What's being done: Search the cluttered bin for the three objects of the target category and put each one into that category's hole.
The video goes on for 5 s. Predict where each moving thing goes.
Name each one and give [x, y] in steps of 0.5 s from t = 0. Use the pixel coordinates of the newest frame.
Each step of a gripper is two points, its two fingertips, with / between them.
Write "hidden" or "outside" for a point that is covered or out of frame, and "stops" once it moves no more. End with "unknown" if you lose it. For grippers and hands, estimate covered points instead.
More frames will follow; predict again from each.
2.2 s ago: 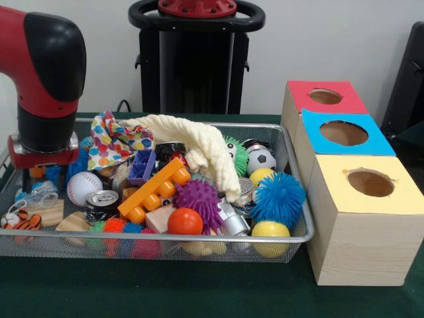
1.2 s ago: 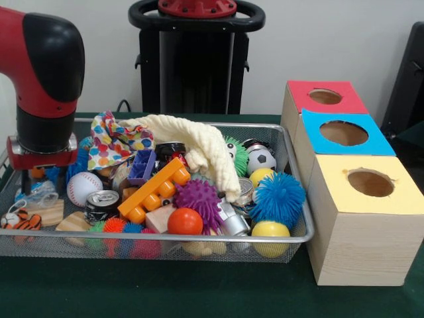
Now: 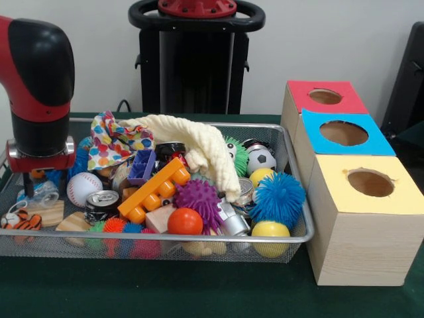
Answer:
crushed clear plastic bottle with blue label: [38, 195] [36, 197] [32, 202] [28, 206] [26, 208] [26, 208] [24, 203] [20, 198] [37, 198] stops
toy tiger keychain: [21, 221] [21, 223] [19, 226] [16, 228] [14, 228] [14, 228] [12, 227] [11, 227] [23, 222] stops
gripper: [55, 193]/[31, 196] [56, 194]/[31, 198] [51, 202]/[25, 205] [46, 210]/[24, 212] [41, 213]/[29, 215] [41, 213]/[29, 215] [41, 211]/[29, 212] [34, 195]/[24, 195] [10, 186]/[10, 186] [0, 181]/[0, 181] [1, 187]/[1, 187]

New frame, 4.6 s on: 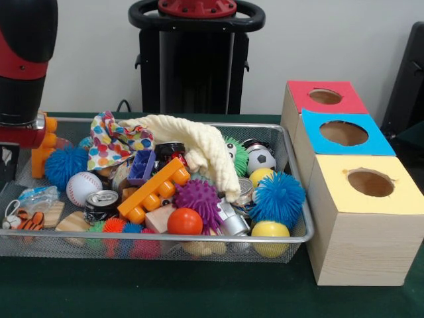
crushed clear plastic bottle with blue label: [38, 199] [38, 199] [54, 201] stops
gripper: outside [3, 190]/[3, 190] [22, 207]/[22, 207] [21, 206]/[21, 206] [21, 206]/[21, 206] outside outside [0, 208]/[0, 208] [10, 211]/[10, 211] [22, 214]/[22, 214] [31, 208]/[31, 208]

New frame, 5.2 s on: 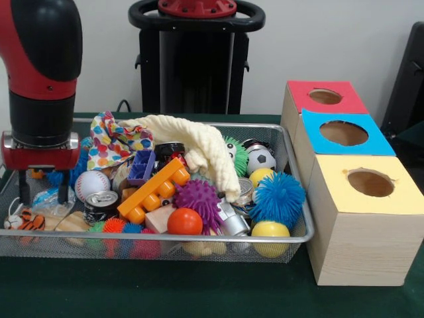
gripper: [44, 204]/[35, 204] [66, 197]/[38, 199] [70, 195]/[43, 197] [68, 202]/[41, 203] [66, 208]/[39, 209] [69, 210]/[43, 211] [70, 210]/[44, 212] [71, 211]/[45, 212] [76, 210]/[51, 212] [79, 207]/[54, 209] [76, 201]/[50, 201]

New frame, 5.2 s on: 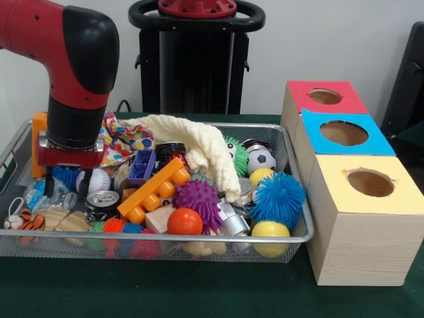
crushed clear plastic bottle with blue label: [49, 196] [50, 197] [46, 198] [36, 202] [31, 206] [32, 208] [39, 210] [49, 212] [47, 212] [40, 208] [40, 206]
toy tiger keychain: [25, 223] [25, 223] [21, 225] [17, 229] [16, 231] stops
flat wooden block: [50, 221] [50, 221] [46, 220] [36, 224] [31, 228] [28, 232] [27, 236] stops
rounded wooden block: [75, 228] [75, 228] [75, 228] [75, 228] [75, 228] [75, 228] [76, 229] [81, 232] [81, 229] [78, 224] [82, 222]
gripper: [75, 198]/[50, 198] [69, 189]/[44, 188] [58, 188]/[33, 186] [42, 203]/[16, 201] [40, 207]/[14, 205] [41, 207]/[14, 205] [50, 218]/[23, 217] [55, 219]/[29, 219] [75, 228]/[48, 230] [83, 236]/[57, 239] [99, 239]/[72, 243]

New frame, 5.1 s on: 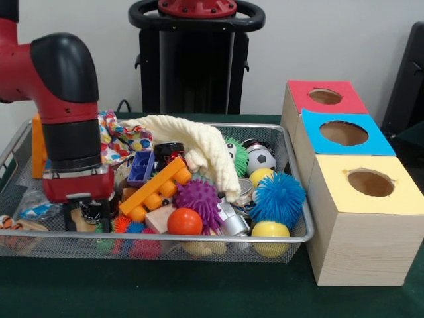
crushed clear plastic bottle with blue label: [40, 206] [42, 206] [42, 206] [42, 206] [42, 206] [42, 206] [42, 206] [42, 206] [43, 206] [44, 211] [49, 223]
crushed black soda can: [99, 207] [99, 207] [100, 199] stops
multicolored spiky rubber toy: [128, 238] [127, 237] [121, 234] stops
gripper: [102, 239]/[75, 243] [98, 231]/[72, 233] [74, 206]/[49, 206] [45, 193]/[19, 191] [46, 194]/[21, 193] [48, 195]/[24, 194] [49, 196]/[26, 195] [50, 197]/[26, 196] [49, 197]/[25, 196] [49, 199]/[24, 198] [46, 208]/[20, 207]

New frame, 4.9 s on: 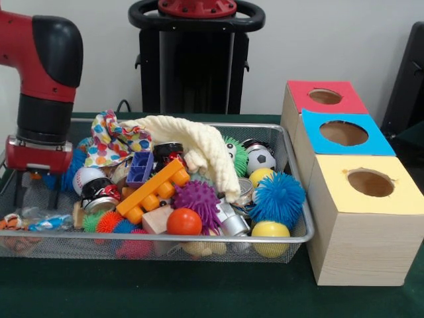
crushed clear plastic bottle with blue label: [47, 221] [56, 230] [56, 231] [47, 225] [37, 229] [36, 229] [36, 229] [36, 229] [36, 229] [38, 225] [47, 210]
toy tiger keychain: [16, 231] [19, 225] [13, 228] [8, 228] [1, 229] [1, 229] [1, 229] [1, 226] [2, 225] [5, 224] [18, 220]
flat wooden block: [24, 238] [20, 238] [22, 236] [15, 238] [12, 240] [12, 240] [12, 240] [13, 239] [13, 239] [16, 237] [31, 227]
gripper: [46, 205]/[20, 204] [66, 224]/[39, 223] [74, 228]/[48, 227] [50, 227]/[24, 224] [35, 229]/[7, 226] [31, 232]/[3, 229] [32, 233]/[4, 231] [30, 233]/[9, 233] [21, 236]/[21, 236] [21, 236]/[21, 236] [43, 212]/[43, 212]

